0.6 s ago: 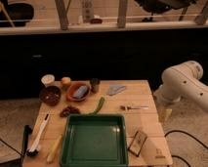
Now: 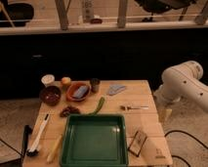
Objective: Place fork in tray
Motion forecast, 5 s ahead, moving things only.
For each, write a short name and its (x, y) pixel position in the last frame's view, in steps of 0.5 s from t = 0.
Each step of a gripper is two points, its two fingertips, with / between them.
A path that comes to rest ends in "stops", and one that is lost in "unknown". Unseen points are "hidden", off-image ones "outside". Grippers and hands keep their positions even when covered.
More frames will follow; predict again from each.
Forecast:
robot's right gripper: (162, 122)/(156, 98) (162, 122)/(156, 98) (162, 122)/(156, 98) (155, 122)/(149, 100) (150, 122)/(143, 100) (146, 120)/(140, 99) (145, 118)/(138, 99) (143, 117)/(137, 98) (141, 117)/(135, 98) (140, 117)/(135, 99) (139, 118)/(135, 100)

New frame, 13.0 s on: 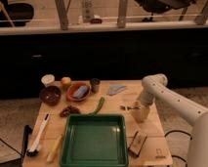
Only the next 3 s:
robot's right gripper: (143, 120)/(137, 103) (144, 120)/(138, 103) (144, 120)/(138, 103) (142, 119)/(136, 102) (140, 118)/(134, 103) (137, 114)/(135, 108) (136, 112)/(136, 110)

